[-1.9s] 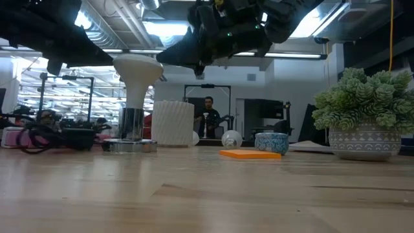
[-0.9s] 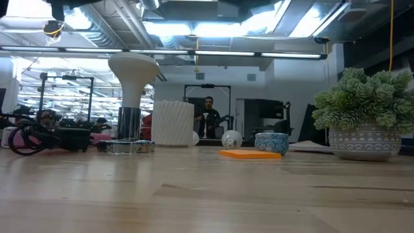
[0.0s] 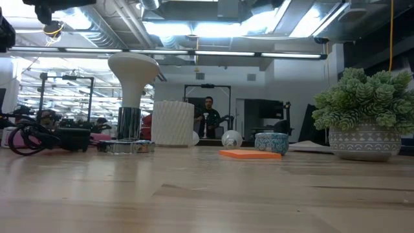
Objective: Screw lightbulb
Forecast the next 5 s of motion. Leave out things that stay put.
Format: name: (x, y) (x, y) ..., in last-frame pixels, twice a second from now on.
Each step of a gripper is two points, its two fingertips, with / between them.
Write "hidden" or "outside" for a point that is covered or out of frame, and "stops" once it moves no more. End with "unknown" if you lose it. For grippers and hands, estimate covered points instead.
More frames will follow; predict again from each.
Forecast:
bundled black power cord: (50, 138) (50, 138) (50, 138) (50, 138) (50, 138) (50, 138) (50, 138) (51, 138) (52, 139) (70, 141) (74, 141)
robot's left gripper: outside (107, 6)/(107, 6) outside (132, 43)/(132, 43) (116, 61)/(116, 61) (121, 71)/(121, 71) (120, 71)/(120, 71) (119, 71)/(119, 71) (115, 71)/(115, 71) (109, 70)/(109, 70) (106, 62)/(106, 62)
robot's right gripper: outside (215, 2)/(215, 3) outside/(207, 1) outside/(197, 1) (170, 33)/(170, 34) (166, 47)/(166, 48) (161, 46)/(162, 47) (148, 57)/(149, 58) (152, 64)/(152, 65) (162, 73)/(163, 73) (166, 78)/(167, 78)

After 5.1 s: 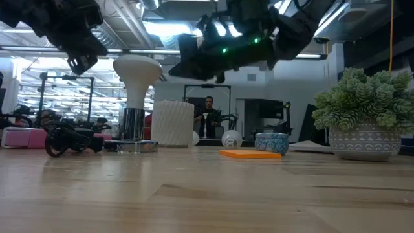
robot's left gripper: (106, 56)/(106, 56) (118, 38)/(118, 38) (125, 70)/(125, 70) (125, 70)/(125, 70) (125, 70)/(125, 70) (126, 68)/(126, 68) (121, 70)/(121, 70) (117, 59)/(117, 59) (126, 47)/(126, 47) (128, 58)/(128, 58) (128, 65)/(128, 65)
robot's right gripper: (169, 74)/(169, 75) (165, 37)/(165, 38) (158, 49)/(158, 49) (165, 66)/(166, 67) (159, 43)/(160, 44) (156, 62)/(157, 62) (161, 68)/(162, 68) (167, 76)/(168, 76) (173, 57)/(174, 57) (158, 38)/(159, 39) (162, 57)/(163, 57)

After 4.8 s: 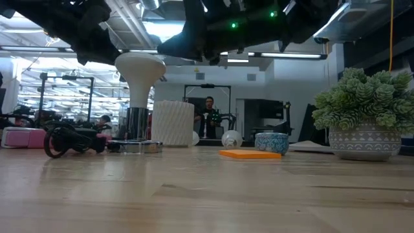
large white lightbulb: (140, 75) (139, 75) (141, 75) (142, 74) (141, 74) (141, 74) (148, 73) stops
chrome lamp base with socket: (136, 133) (136, 133) (138, 133) (139, 133) (139, 133) (139, 133) (144, 134) stops
bundled black power cord: (74, 141) (74, 141) (75, 141) (75, 141) (75, 141) (75, 141) (118, 143) (144, 144) stops
robot's left gripper: (128, 65)/(128, 65) (128, 66)/(128, 66) (127, 61)/(127, 61) (130, 49)/(130, 49) (128, 54)/(128, 54) (127, 67)/(127, 67) (129, 69)/(129, 69) (122, 65)/(122, 65) (129, 49)/(129, 49) (135, 61)/(135, 61) (136, 63)/(136, 63)
robot's right gripper: (159, 50)/(160, 50) (162, 62)/(163, 63) (165, 73)/(166, 73) (170, 75)/(171, 75) (164, 24)/(164, 25) (156, 50)/(156, 50) (161, 59)/(162, 60) (169, 73)/(169, 73) (175, 35)/(175, 35) (163, 37)/(164, 37) (165, 57)/(166, 57)

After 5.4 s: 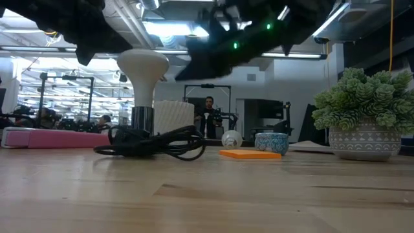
large white lightbulb: (144, 72) (146, 72) (146, 72) (146, 72) (146, 72) (146, 72) (146, 72) (148, 72) (149, 72) (155, 71) (156, 71)
chrome lamp base with socket: (142, 134) (142, 134) (142, 134) (142, 134) (142, 134) (142, 134) (142, 134) (142, 134) (144, 134) (153, 133) (153, 133)
bundled black power cord: (151, 143) (151, 143) (151, 143) (151, 143) (151, 143) (151, 143) (151, 144) (151, 144) (152, 144) (193, 143) (193, 143)
robot's left gripper: (130, 50)/(130, 50) (134, 40)/(134, 40) (134, 52)/(134, 52) (133, 60)/(133, 60) (135, 63)/(135, 63) (134, 51)/(134, 51) (136, 36)/(136, 36) (128, 59)/(128, 59) (132, 65)/(132, 65) (128, 59)/(128, 59) (130, 53)/(130, 53)
robot's right gripper: (176, 79)/(177, 79) (178, 72)/(179, 72) (169, 33)/(169, 33) (165, 58)/(165, 59) (168, 65)/(169, 65) (177, 75)/(178, 75) (182, 45)/(182, 46) (172, 41)/(173, 42) (170, 62)/(171, 62) (178, 75)/(179, 75) (182, 78)/(183, 78)

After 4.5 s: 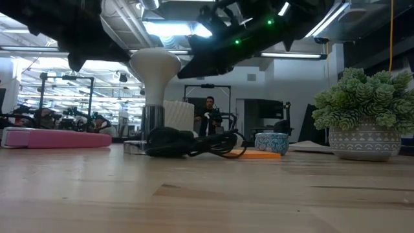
large white lightbulb: (155, 71) (156, 71) (156, 72) (157, 72) (159, 71) (164, 73) (167, 76) (169, 77) stops
chrome lamp base with socket: (153, 133) (153, 133) (153, 133) (154, 133) (156, 133) (162, 133) (167, 133) (168, 133) (168, 133) (169, 133) (173, 134)
bundled black power cord: (193, 143) (193, 143) (193, 143) (194, 143) (196, 143) (207, 143) (217, 142) (219, 142) (219, 142) (220, 142) (226, 142)
orange sticky note pad: (250, 154) (250, 154) (250, 154) (250, 154) (250, 154) (245, 153) (238, 152) stops
robot's left gripper: (128, 59)/(128, 59) (130, 53)/(130, 53) (133, 38)/(133, 38) (139, 57)/(139, 57) (142, 64)/(142, 64) (139, 60)/(139, 60) (140, 58)/(140, 58) (148, 37)/(148, 37) (149, 48)/(149, 48) (157, 63)/(157, 63) (158, 63)/(158, 63)
robot's right gripper: (178, 75)/(179, 75) (182, 78)/(183, 78) (183, 45)/(184, 45) (180, 41)/(180, 42) (176, 65)/(177, 65) (183, 77)/(183, 77) (182, 77)/(183, 78) (197, 85)/(198, 85) (199, 47)/(199, 48) (191, 56)/(192, 56) (195, 73)/(195, 73)

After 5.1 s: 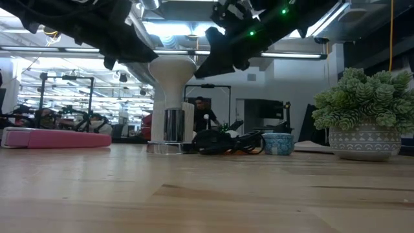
large white lightbulb: (173, 77) (174, 77) (176, 77) (177, 77) (179, 78) (180, 78) (180, 79) (179, 79) (180, 79) (183, 78) (187, 76)
chrome lamp base with socket: (173, 134) (174, 134) (175, 134) (176, 134) (178, 134) (178, 134) (178, 134) (178, 134) (178, 134) (181, 134) (185, 134)
bundled black power cord: (227, 142) (228, 142) (230, 142) (231, 142) (231, 142) (231, 142) (230, 141) (228, 141) (228, 141) (232, 141) (236, 141)
blue patterned ceramic bowl: (278, 144) (279, 144) (280, 144) (281, 144) (281, 144) (281, 144) (281, 144) (281, 144) (281, 144) (281, 144) (287, 144)
robot's left gripper: (158, 61)/(158, 61) (162, 42)/(162, 42) (162, 47)/(162, 47) (160, 64)/(160, 64) (158, 67)/(158, 67) (158, 61)/(158, 61) (165, 37)/(165, 37) (164, 48)/(164, 48) (165, 72)/(165, 72) (165, 71)/(165, 71) (165, 68)/(165, 68)
robot's right gripper: (196, 75)/(196, 75) (197, 72)/(198, 72) (208, 37)/(208, 37) (191, 53)/(192, 54) (196, 64)/(197, 65) (202, 75)/(202, 76) (202, 73)/(203, 73) (207, 42)/(208, 42) (204, 60)/(204, 60) (201, 77)/(201, 78) (201, 80)/(202, 80)

